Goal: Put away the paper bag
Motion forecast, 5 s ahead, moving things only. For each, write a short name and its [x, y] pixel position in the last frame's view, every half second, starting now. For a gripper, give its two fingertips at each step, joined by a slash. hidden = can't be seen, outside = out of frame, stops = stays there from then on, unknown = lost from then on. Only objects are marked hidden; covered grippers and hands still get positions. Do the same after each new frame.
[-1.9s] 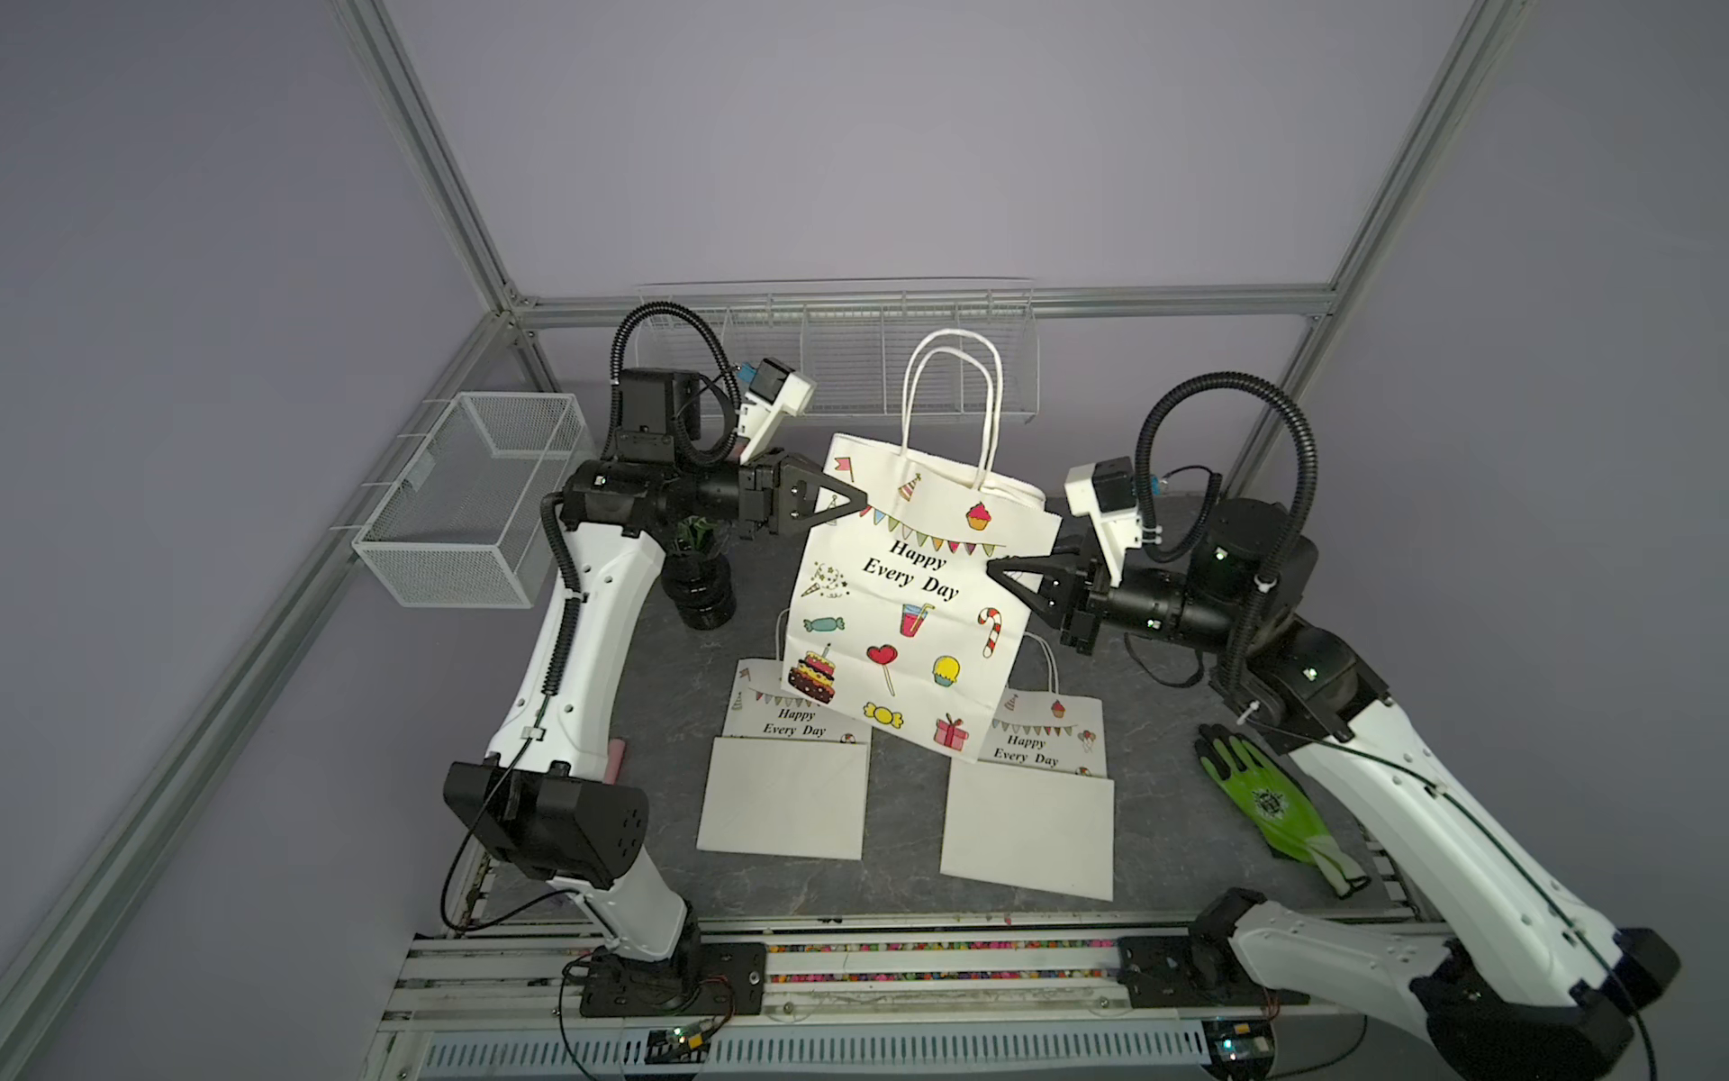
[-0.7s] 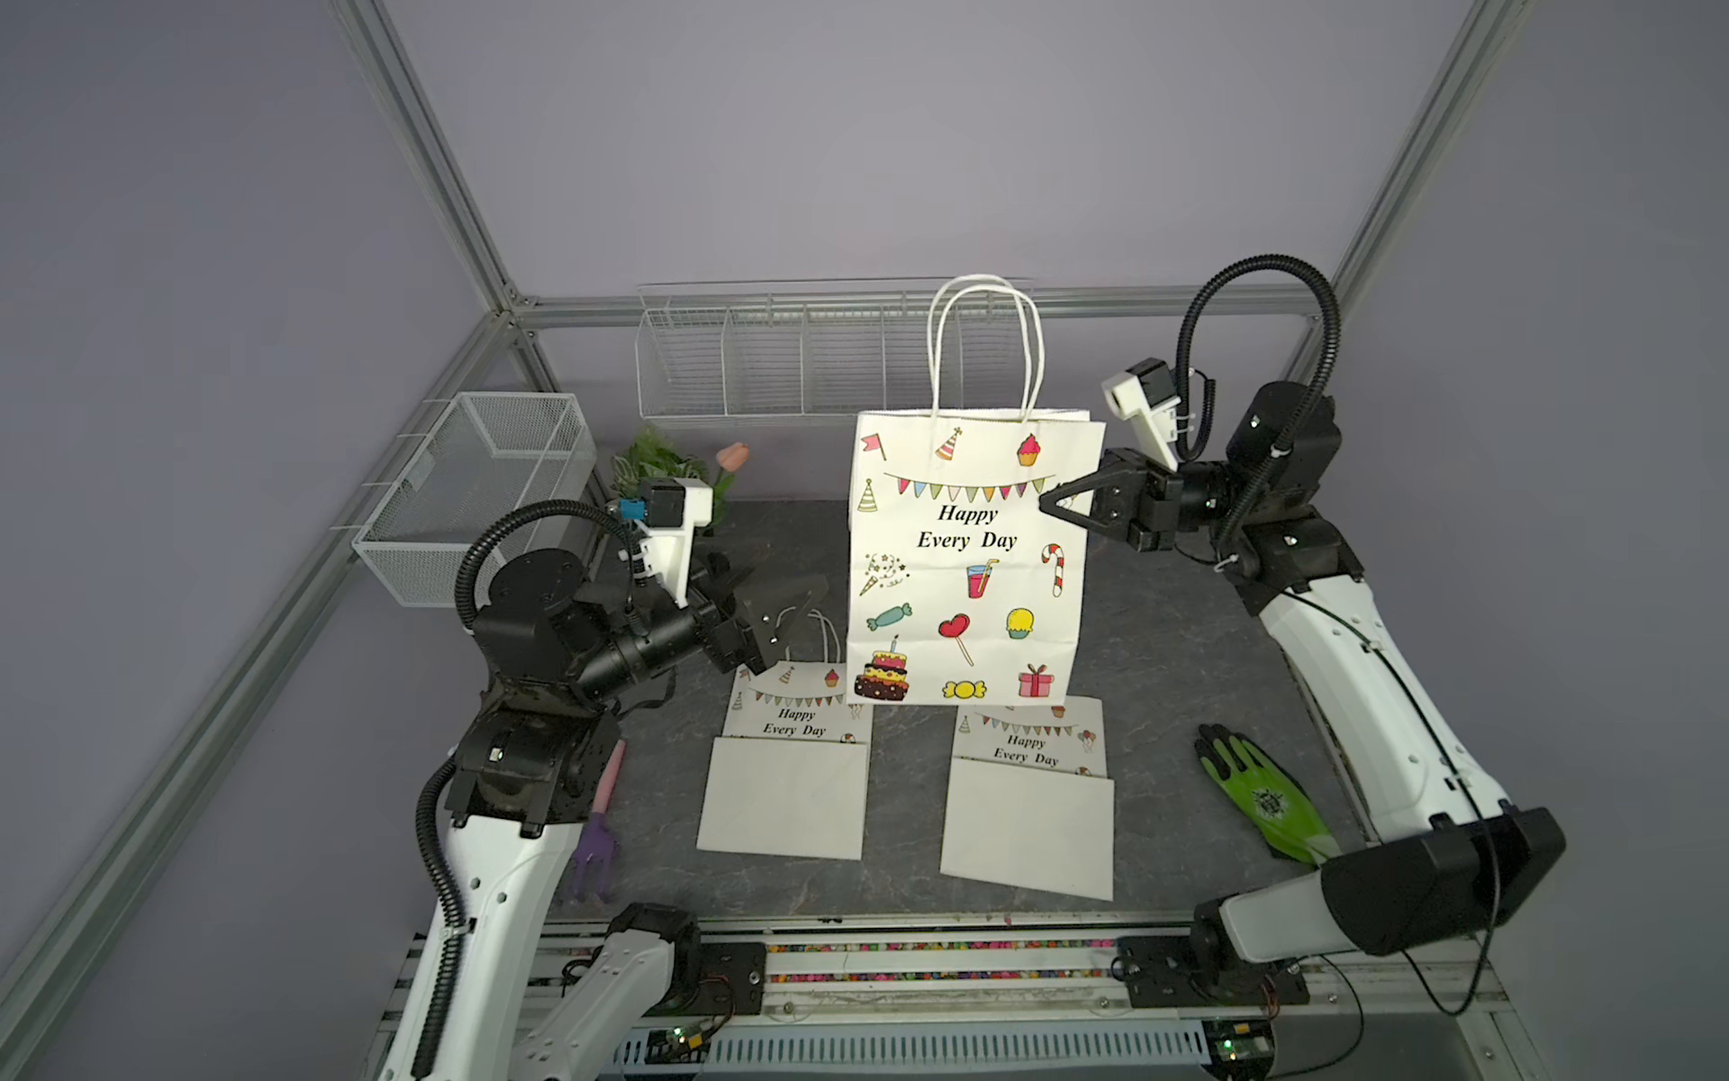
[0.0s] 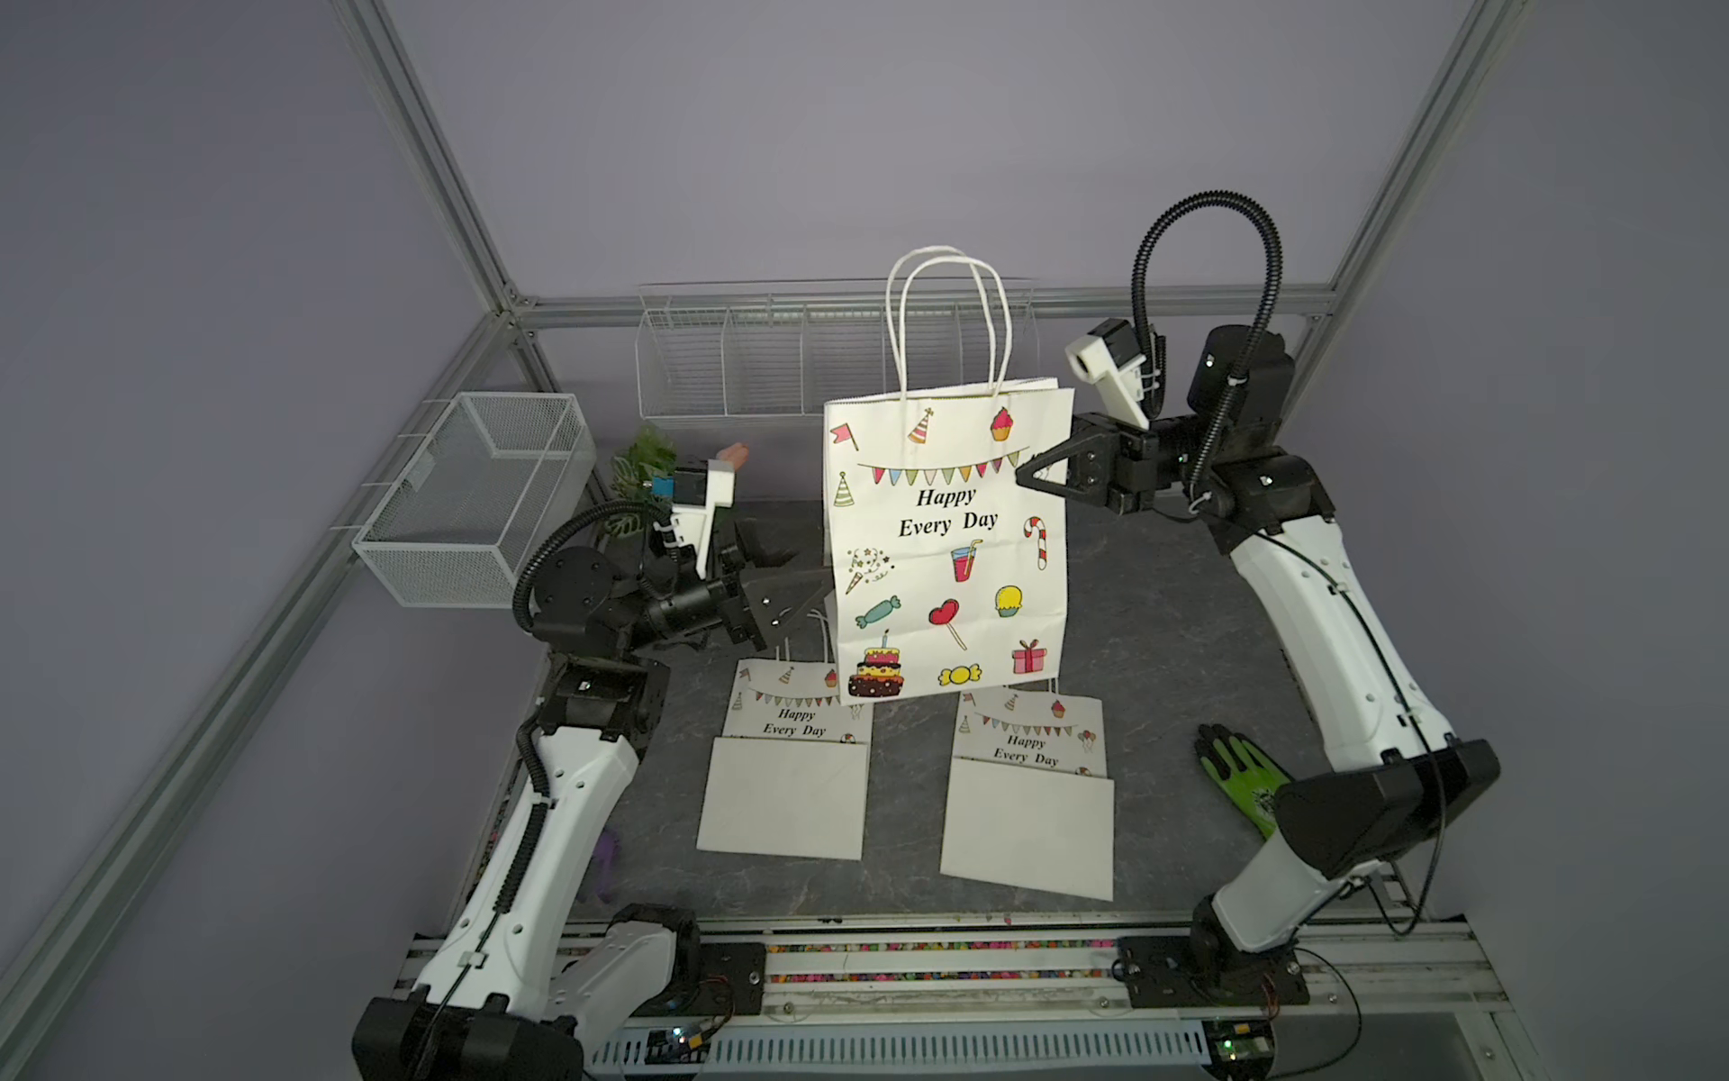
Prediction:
robot's left gripper: [820, 530]/[835, 577] [818, 553]/[843, 594] [835, 543]/[845, 570] [795, 528]/[835, 574] [755, 567]/[805, 606] [815, 580]/[836, 604] [854, 617]/[865, 642] [886, 605]/[903, 625] [890, 597]/[910, 613] [887, 602]/[908, 617] [895, 596]/[902, 602]
robot's right gripper: [1019, 476]/[1018, 475] [1037, 463]/[1036, 461] [1027, 471]/[1025, 470] [1024, 466]/[1023, 466] [1020, 451]/[1019, 451] [1026, 454]/[1025, 453] [1030, 455]/[1030, 454] [1021, 466]/[1020, 466] [1016, 477]/[1015, 476] [1036, 493]/[1036, 493] [1048, 500]/[1047, 499]

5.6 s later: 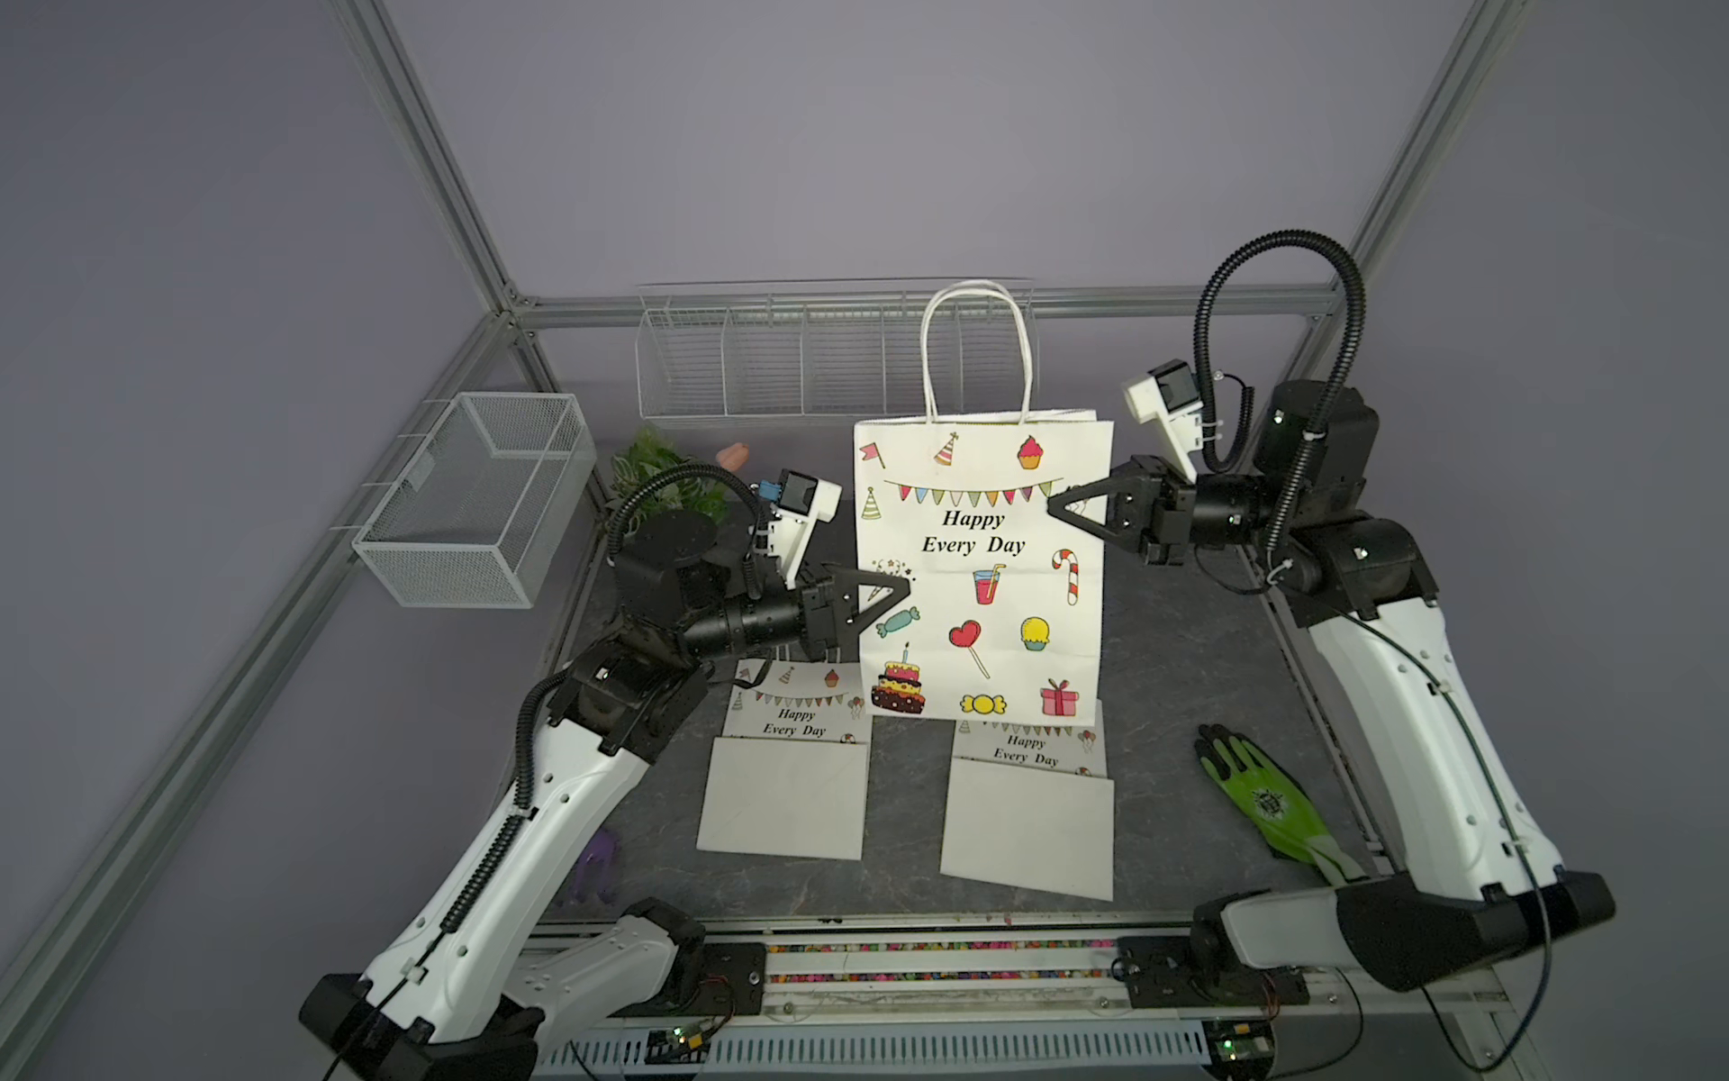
white printed paper gift bag: [981, 559] [983, 573] [959, 530] [956, 528] [950, 533] [947, 543] [943, 538] [934, 533] [930, 528] [938, 521] [950, 499]
robot's left gripper: [903, 585]/[907, 589] [745, 498]/[802, 522] [814, 455]/[833, 490] [842, 516]/[858, 594] [754, 520]/[804, 559] [812, 542]/[832, 595] [778, 557]/[817, 614] [811, 538]/[834, 582] [853, 563]/[860, 581] [841, 561]/[862, 623] [822, 559]/[861, 606]
robot's right gripper: [1050, 504]/[1050, 503] [1056, 516]/[1055, 515] [1024, 465]/[1022, 464] [1015, 459]/[1014, 458] [1024, 464]/[1023, 463] [1010, 466]/[1008, 465] [1004, 458]/[1003, 458] [997, 460]/[996, 459] [997, 456]/[995, 456] [1009, 445]/[1008, 445] [1017, 435]/[1016, 435]

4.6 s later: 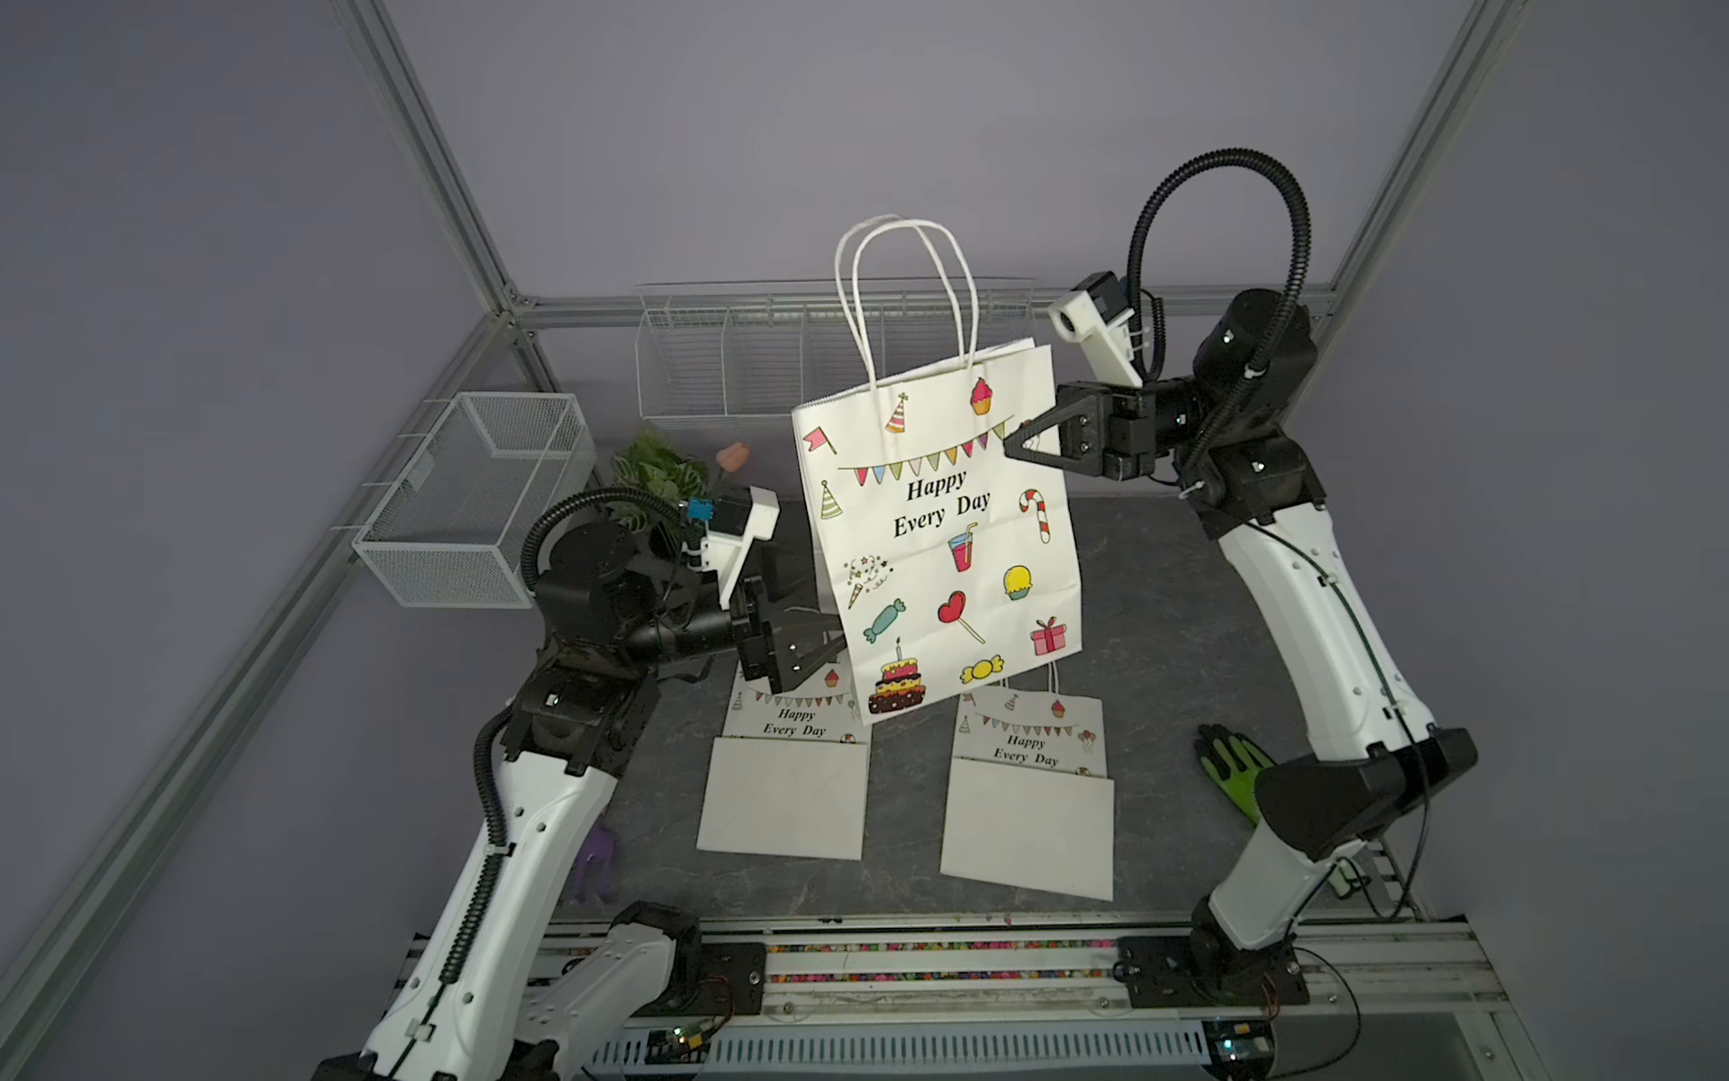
white printed paper gift bag: [940, 519] [952, 494] [965, 470] [975, 476] [978, 476] [983, 471] [988, 463] [987, 464] [983, 470] [983, 485] [982, 531]
robot's left gripper: [842, 562]/[862, 625] [792, 550]/[843, 596] [804, 573]/[843, 612] [847, 576]/[875, 600] [880, 588]/[906, 611] [888, 598]/[908, 612] [901, 603]/[913, 611] [877, 586]/[912, 607] [890, 575]/[907, 591] [901, 580]/[932, 609] [823, 492]/[882, 533]
robot's right gripper: [1009, 445]/[1008, 445] [1028, 421]/[1027, 421] [1037, 403]/[1037, 403] [1050, 418]/[1050, 417] [1049, 418]/[1049, 417] [1053, 411]/[1053, 411] [1061, 405]/[1061, 405] [1059, 405]/[1059, 405] [1055, 409]/[1055, 408] [1054, 414]/[1054, 413] [1051, 474]/[1051, 473]

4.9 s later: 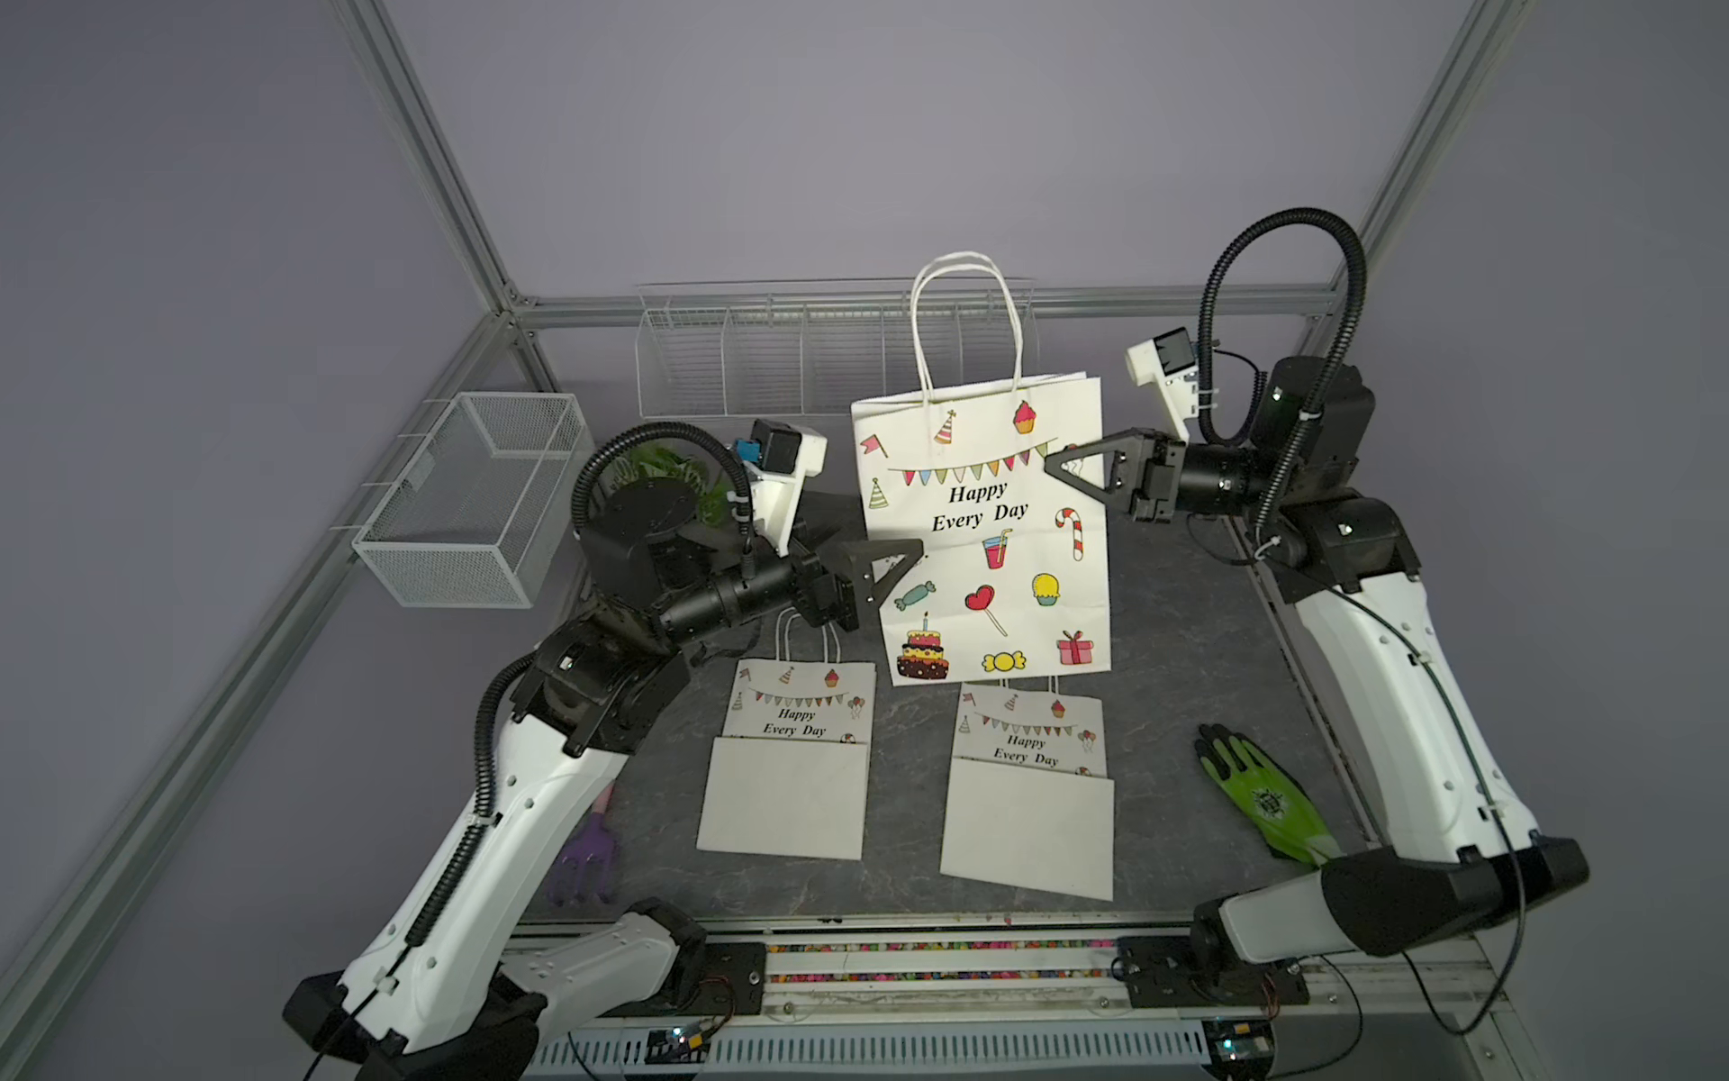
white printed paper gift bag: [983, 524] [978, 557] [977, 552] [973, 558] [975, 559] [993, 546] [993, 537] [981, 533] [974, 539] [981, 543] [990, 528]
robot's left gripper: [860, 504]/[916, 547] [866, 496]/[903, 536] [896, 541]/[908, 559] [895, 555]/[895, 555] [900, 557]/[901, 557] [911, 526]/[911, 526] [913, 503]/[913, 504] [911, 492]/[911, 492] [904, 499]/[904, 499] [899, 515]/[898, 521] [928, 564]/[930, 587]
robot's right gripper: [1050, 462]/[1050, 461] [1045, 489]/[1045, 488] [1043, 481]/[1043, 481] [1037, 497]/[1037, 496] [1042, 581]/[1041, 542] [1051, 588]/[1061, 549] [1065, 596]/[1055, 546] [1036, 603]/[1030, 568] [1019, 594]/[1019, 587] [1022, 590]/[1023, 589] [1038, 578]/[1037, 577]

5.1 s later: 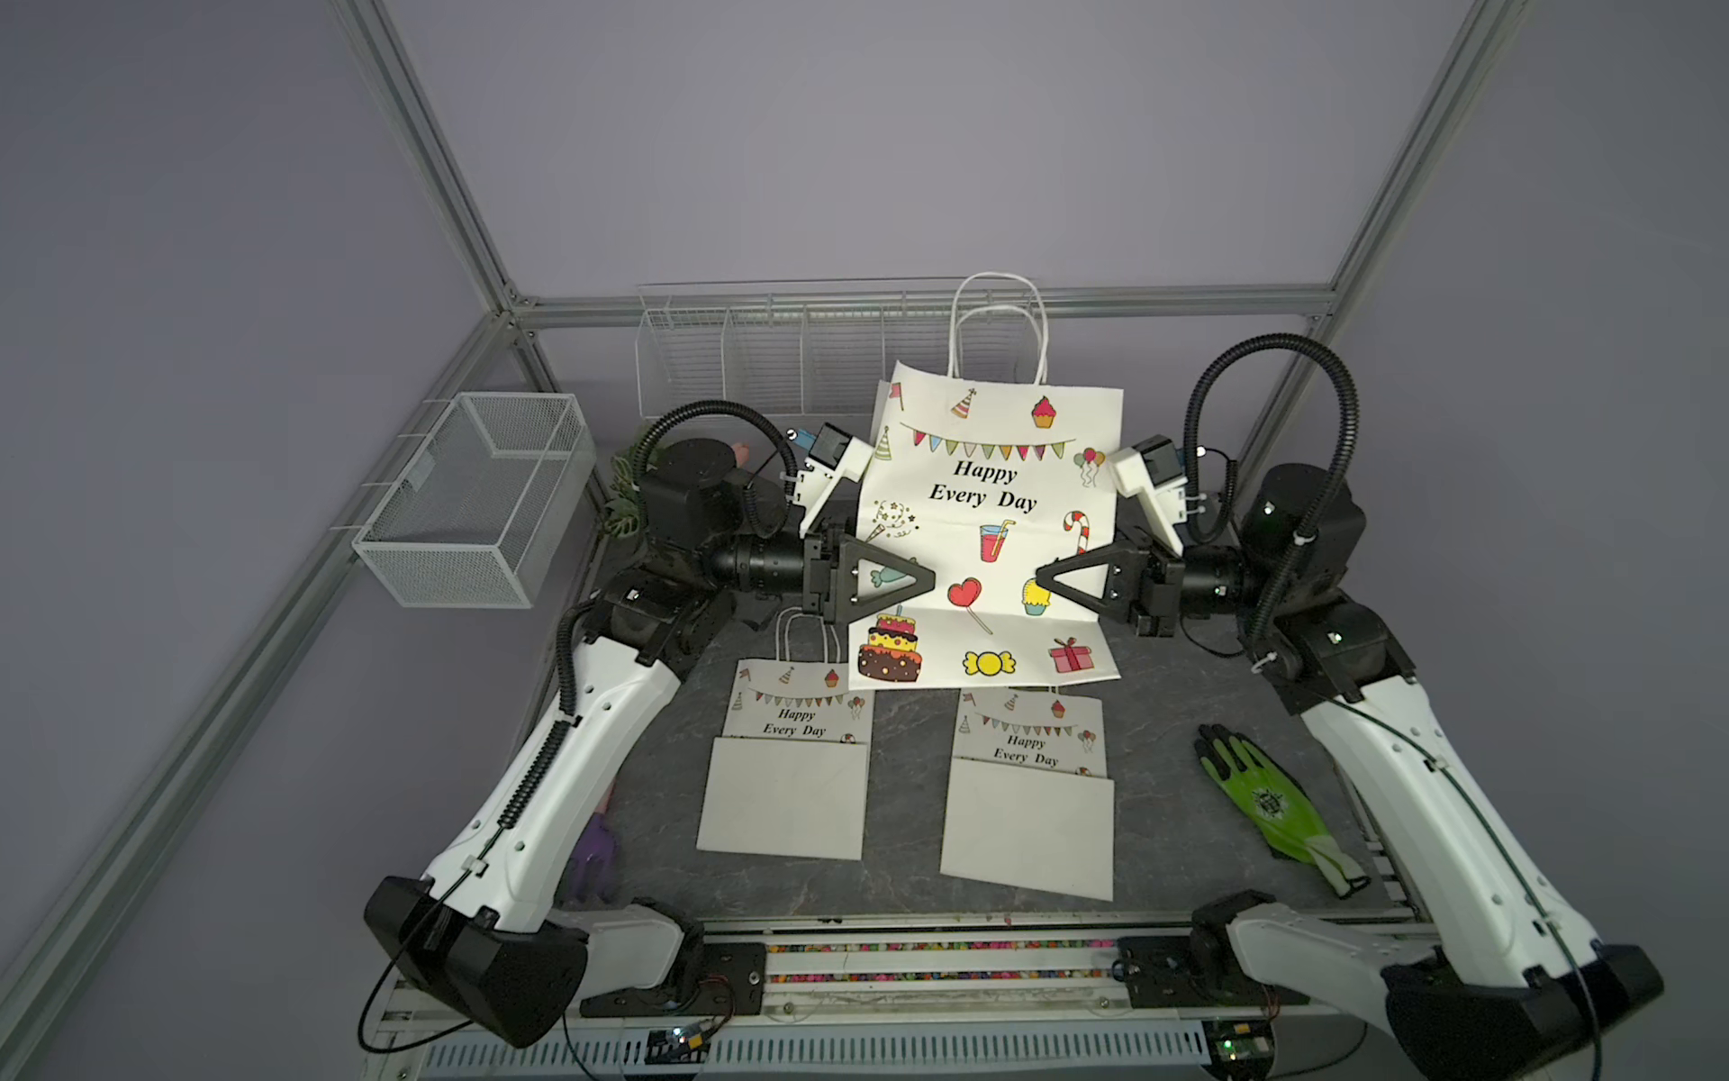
white printed paper gift bag: [991, 524] [991, 524] [992, 524] [994, 524] [987, 525] [976, 526] [966, 516] [955, 507] [963, 511] [968, 525] [978, 528]
robot's left gripper: [927, 559]/[930, 584] [909, 595]/[913, 605] [894, 584]/[912, 616] [906, 578]/[920, 606] [922, 582]/[922, 584] [900, 575]/[900, 575] [893, 573]/[893, 573] [892, 555]/[892, 555] [903, 563]/[904, 563] [906, 573]/[906, 573] [903, 562]/[908, 577]
robot's right gripper: [1036, 574]/[1035, 573] [1047, 578]/[1046, 577] [1046, 584]/[1046, 583] [1044, 586]/[1043, 585] [1040, 584]/[1040, 583] [1076, 598]/[1059, 554] [1083, 602]/[1074, 553] [1080, 628]/[1082, 578] [1030, 602]/[1030, 560] [1031, 589]/[1027, 564] [1023, 585]/[1023, 583]

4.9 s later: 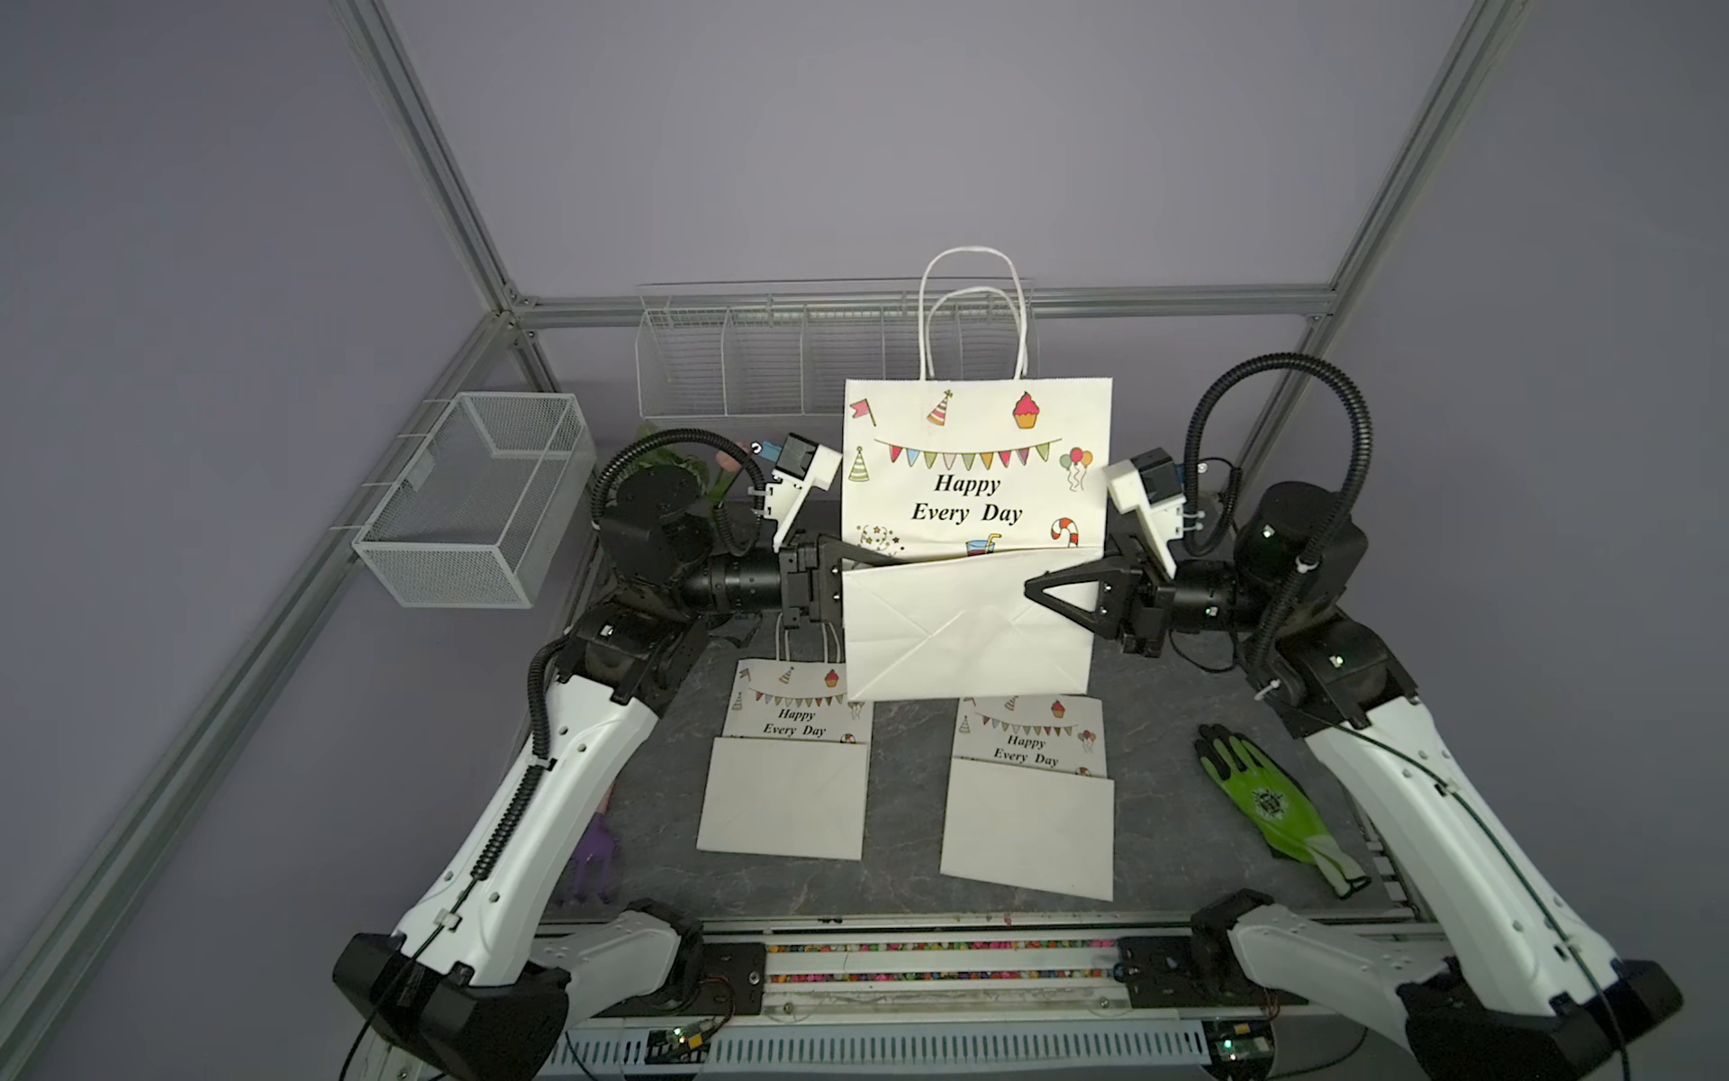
white printed paper gift bag: [973, 530] [1001, 521] [1012, 520] [995, 528] [989, 544] [989, 554] [987, 565] [958, 573] [939, 572] stops
robot's left gripper: [906, 571]/[907, 575] [809, 520]/[848, 575] [877, 559]/[912, 587] [908, 554]/[923, 583] [925, 594]/[925, 595] [924, 603]/[924, 603] [924, 603]/[928, 609] [801, 575]/[863, 608] [779, 580]/[848, 605] stops
robot's right gripper: [1023, 584]/[1023, 580] [1052, 569]/[1053, 568] [1060, 563]/[1059, 562] [1045, 579]/[1045, 577] [1043, 591]/[1042, 589] [1039, 595]/[1033, 575] [1024, 599]/[1024, 597] [981, 589]/[981, 588] [955, 570]/[956, 571] [958, 584]/[959, 585] [960, 588]/[961, 589]

